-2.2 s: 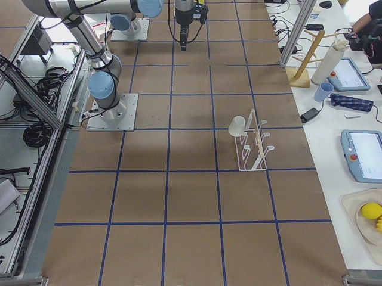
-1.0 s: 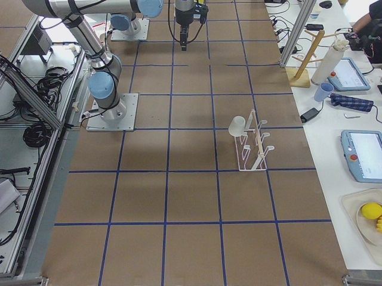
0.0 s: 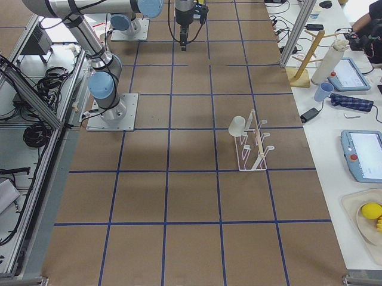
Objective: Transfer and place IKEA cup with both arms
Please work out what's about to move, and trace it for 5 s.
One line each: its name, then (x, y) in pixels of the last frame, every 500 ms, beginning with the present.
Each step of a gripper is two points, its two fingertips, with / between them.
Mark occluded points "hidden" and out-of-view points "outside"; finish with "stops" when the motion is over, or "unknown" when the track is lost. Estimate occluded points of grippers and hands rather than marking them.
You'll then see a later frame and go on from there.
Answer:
robot's right gripper: (186, 39)/(184, 51) (186, 39)/(184, 51) (188, 40)/(186, 52) (197, 57)/(195, 71) (208, 80)/(210, 95) (217, 100)/(222, 115) (226, 111)/(232, 126) (231, 115)/(237, 129) (234, 116)/(240, 130) stops

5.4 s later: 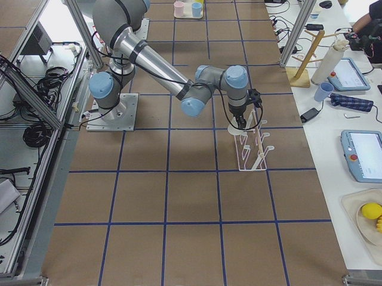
white IKEA cup: (236, 125) (235, 117) (234, 109) (232, 102) (220, 77) (207, 52) (198, 26) (195, 9) (193, 6) (192, 3) (192, 3)
robot's left gripper: outside outside outside outside outside outside outside outside (190, 6)/outside (189, 9)/outside (191, 10)/outside
robot's right gripper: (236, 119)/(241, 129) (237, 117)/(242, 127) (237, 110)/(241, 120) (232, 94)/(237, 104) (220, 59)/(222, 69) (206, 39)/(206, 48) (198, 16)/(197, 27) (199, 2)/(195, 14) outside/(193, 10) stops

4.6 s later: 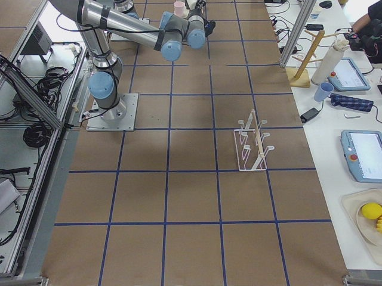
robot's left gripper: (189, 9)/outside (191, 10)/outside (193, 12)/outside (192, 14)/(193, 0) (194, 10)/(195, 2) (195, 7)/(195, 4) (195, 6)/(195, 3) (195, 4)/(195, 3) (193, 6)/(193, 5) (190, 13)/(190, 12) (187, 5)/(188, 5)
robot's right gripper: (199, 0)/(192, 10) (199, 0)/(192, 10) (199, 0)/(191, 10) (199, 0)/(191, 10) (199, 1)/(191, 11) (199, 1)/(191, 10) outside/(192, 11) (215, 3)/(203, 15) (217, 20)/(204, 33) (207, 30)/(195, 45) (195, 42)/(186, 54)

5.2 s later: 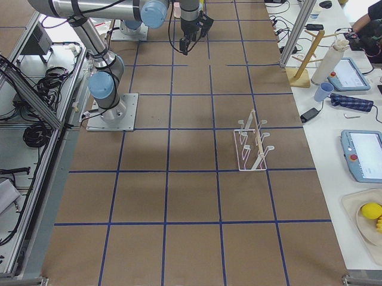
robot's right gripper: (192, 42)/(186, 54) (186, 39)/(182, 51) (187, 41)/(185, 53) (187, 43)/(185, 56) (187, 42)/(185, 55) (187, 42)/(184, 54) (187, 42)/(185, 54) (186, 43)/(184, 55) stops

